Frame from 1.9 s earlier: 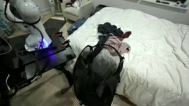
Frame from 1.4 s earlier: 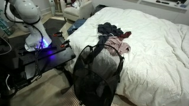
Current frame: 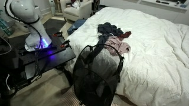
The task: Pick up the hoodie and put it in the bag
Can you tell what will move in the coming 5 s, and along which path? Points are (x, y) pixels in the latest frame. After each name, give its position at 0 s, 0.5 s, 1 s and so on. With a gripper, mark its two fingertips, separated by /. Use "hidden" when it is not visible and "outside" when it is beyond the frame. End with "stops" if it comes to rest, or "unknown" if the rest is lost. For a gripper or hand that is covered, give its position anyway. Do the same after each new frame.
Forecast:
gripper: (94, 14)/(97, 10) (96, 22)/(101, 18) (93, 31)/(100, 29) (93, 39)/(101, 38) (96, 44)/(103, 42) (98, 46)/(104, 45) (101, 46)/(103, 45) (98, 33)/(98, 33) (90, 19)/(90, 19) (90, 18)/(94, 16) (92, 28)/(100, 26)

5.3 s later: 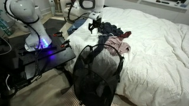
dark navy hoodie: (106, 36) (106, 36) (106, 36) (106, 36) (106, 36) (106, 36) (105, 36) (105, 35) (103, 32) (94, 25) (83, 22)
gripper: (92, 34)/(100, 32) (92, 39)/(101, 39) (94, 43)/(102, 44) (97, 45)/(104, 46) (96, 47)/(103, 48) (98, 48)/(101, 48) (99, 48)/(100, 48) (100, 38)/(100, 38) (94, 21)/(94, 21) (80, 4)/(80, 4) outside

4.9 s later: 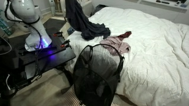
dark navy hoodie: (84, 22) (80, 23) (82, 23) (84, 34) stops
gripper: outside outside outside outside outside (87, 8)/(90, 4) (89, 16)/(91, 12) (86, 22)/(88, 18) (85, 26)/(86, 22) (86, 27)/(86, 22) (85, 30)/(85, 25)

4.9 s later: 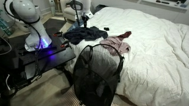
dark navy hoodie: (84, 34) (84, 34) (84, 34) (84, 34) (84, 34) (84, 34) (84, 34) (86, 29) (91, 18) (96, 14) (94, 16)
gripper: (85, 30)/(85, 25) (84, 34)/(84, 29) (85, 36)/(84, 32) (84, 37)/(83, 32) (82, 36)/(82, 32) (83, 36)/(83, 34) (83, 32)/(83, 32) (84, 18)/(84, 18) outside outside outside

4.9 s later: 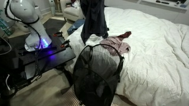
dark navy hoodie: (94, 15) (96, 17) (99, 21) (100, 29) (100, 40) (98, 53) (96, 61) (95, 65) (94, 71) stops
gripper: outside outside outside outside (113, 10)/(114, 10) (104, 39)/(105, 39) (100, 54)/(101, 54) (108, 54)/(110, 54) (106, 45)/(114, 43) (103, 31)/(112, 26) (104, 31)/(112, 26)

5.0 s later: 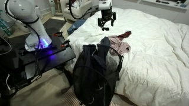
dark navy hoodie: (94, 71) (94, 71) (94, 71) (94, 71) (94, 71) (94, 71) (94, 71) (94, 71) (95, 69) (97, 62) (99, 56)
gripper: (104, 31)/(112, 26) (106, 36)/(114, 32) (107, 40)/(115, 37) (108, 42)/(117, 40) (108, 43)/(116, 42) (106, 44)/(114, 44) (105, 47)/(112, 47) (108, 46)/(110, 46) (110, 35)/(110, 35) (111, 21)/(112, 20) (112, 5)/(113, 4)

